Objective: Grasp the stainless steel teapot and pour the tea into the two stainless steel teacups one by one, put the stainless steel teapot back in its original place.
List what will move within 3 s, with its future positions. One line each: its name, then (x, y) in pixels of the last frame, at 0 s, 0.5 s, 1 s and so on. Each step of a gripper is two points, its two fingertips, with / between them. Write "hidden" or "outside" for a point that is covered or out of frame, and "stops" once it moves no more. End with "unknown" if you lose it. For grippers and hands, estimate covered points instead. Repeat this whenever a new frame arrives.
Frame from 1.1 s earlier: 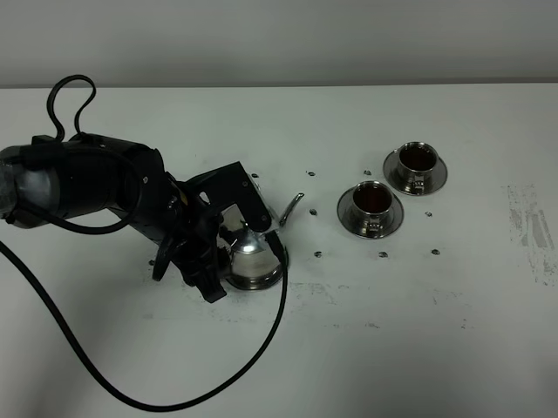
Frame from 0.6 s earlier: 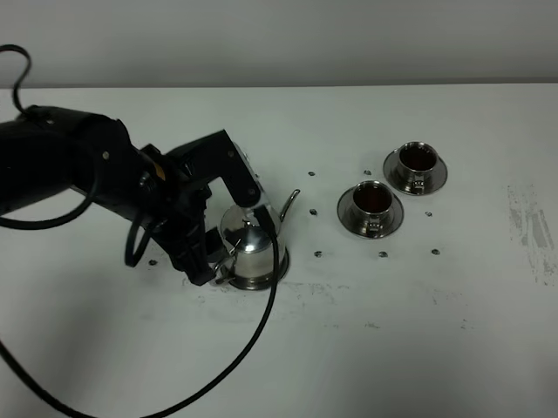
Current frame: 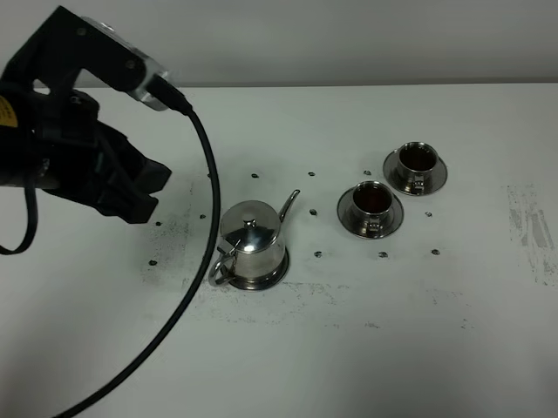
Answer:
black robot gripper: (154, 206)/(169, 173) (85, 195)/(95, 176) outside outside outside outside outside

